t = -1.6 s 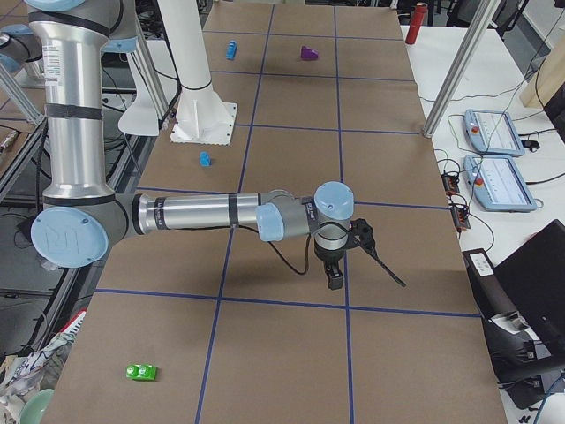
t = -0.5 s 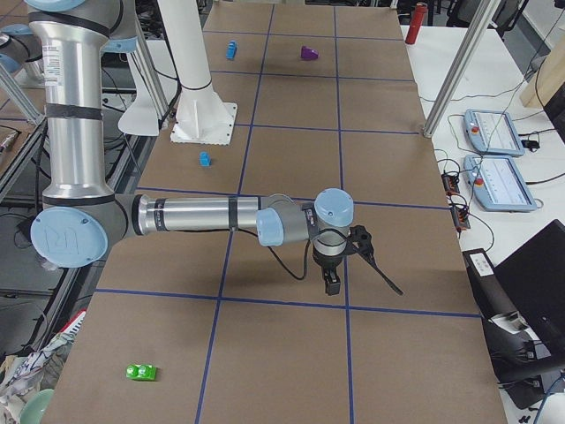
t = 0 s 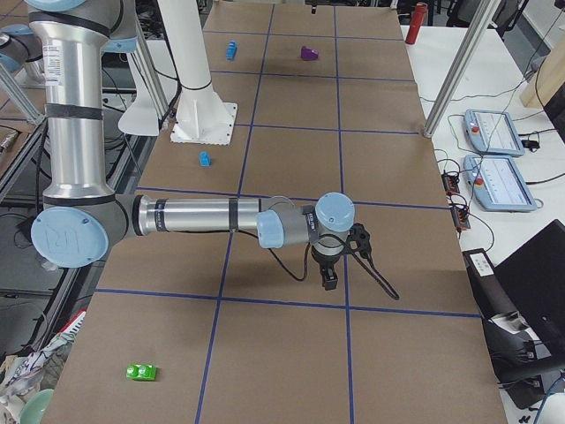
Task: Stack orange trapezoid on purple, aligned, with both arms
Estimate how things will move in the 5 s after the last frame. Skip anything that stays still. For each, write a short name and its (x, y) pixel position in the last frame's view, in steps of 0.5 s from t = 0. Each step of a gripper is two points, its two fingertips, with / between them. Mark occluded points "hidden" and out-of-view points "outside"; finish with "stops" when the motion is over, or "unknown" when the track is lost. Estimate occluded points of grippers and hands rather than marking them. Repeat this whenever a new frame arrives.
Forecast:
purple trapezoid block: (309, 54) (309, 54) (309, 54) (309, 54) (314, 58) (320, 63) (311, 89) (309, 105) (310, 118) (308, 121) (307, 124)
robot's left gripper: (313, 11)/(312, 17) (310, 29)/(310, 35) (306, 42)/(306, 50) (305, 49)/(304, 57) (305, 55)/(304, 58) (314, 63)/(314, 66) (305, 90)/(304, 94) (304, 113)/(303, 118) (304, 118)/(303, 123) stops
robot's right gripper: (318, 255)/(326, 284) (316, 251)/(324, 279) (315, 250)/(323, 277) (315, 250)/(323, 278) (315, 250)/(323, 277) (315, 247)/(323, 274) (315, 246)/(323, 273) stops

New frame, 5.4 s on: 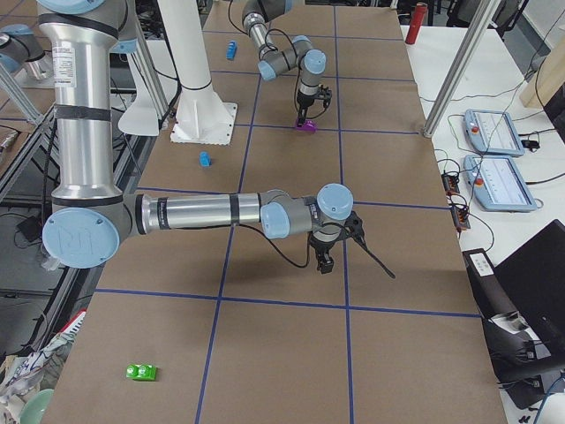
orange trapezoid block: hidden hidden hidden (309, 218) (310, 219) (311, 217) (312, 210) (315, 196) (312, 167) (306, 140) (301, 115)
robot's left gripper: (300, 120)/(299, 128) (305, 113)/(304, 126) (312, 96)/(311, 109) (312, 93)/(311, 106) (312, 93)/(311, 106) (312, 93)/(311, 105) (311, 92)/(311, 105) (312, 82)/(311, 94) (312, 66)/(309, 78) (312, 61)/(309, 72) (312, 62)/(309, 72)
robot's right gripper: (311, 241)/(320, 268) (313, 236)/(321, 262) (320, 214)/(324, 236) (310, 202)/(315, 222) (305, 206)/(312, 224) (304, 211)/(310, 228) (305, 213)/(308, 223) (311, 194)/(312, 201) (309, 148)/(309, 154) (298, 117)/(297, 123) (298, 112)/(297, 118)

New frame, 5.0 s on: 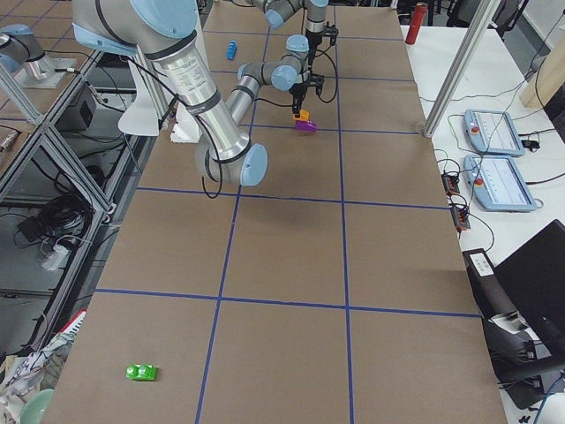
robot's left gripper: (312, 62)/(309, 72) (312, 62)/(308, 73) (312, 62)/(308, 73) (311, 62)/(308, 73) (311, 62)/(308, 73) (311, 62)/(308, 73) (311, 62)/(308, 73) (311, 62)/(308, 73) (311, 62)/(308, 73) (315, 57)/(312, 68) (323, 33)/(319, 42)
robot's right gripper: (298, 112)/(297, 118) (300, 111)/(299, 116) (298, 113)/(297, 118) (299, 112)/(298, 117) (299, 114)/(298, 119) (298, 116)/(297, 121) (298, 116)/(297, 121) (297, 116)/(297, 121) (298, 108)/(297, 121) (310, 109)/(309, 124) (321, 152)/(322, 170)

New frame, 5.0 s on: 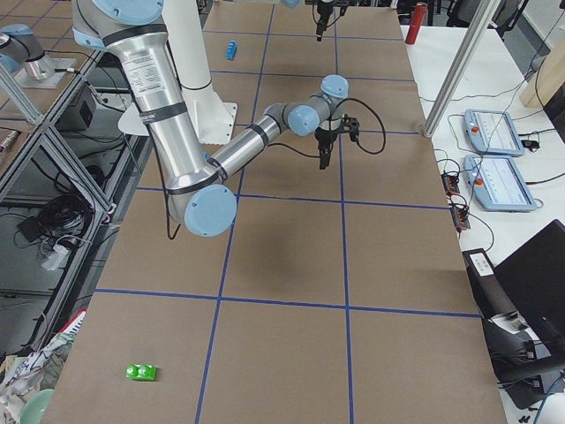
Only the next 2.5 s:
robot's left gripper: (323, 33)/(318, 43) (324, 9)/(319, 17) outside/(321, 1) stops
robot's right gripper: (320, 151)/(322, 169) (323, 201)/(326, 224) (310, 233)/(313, 259) (307, 237)/(309, 264) stops

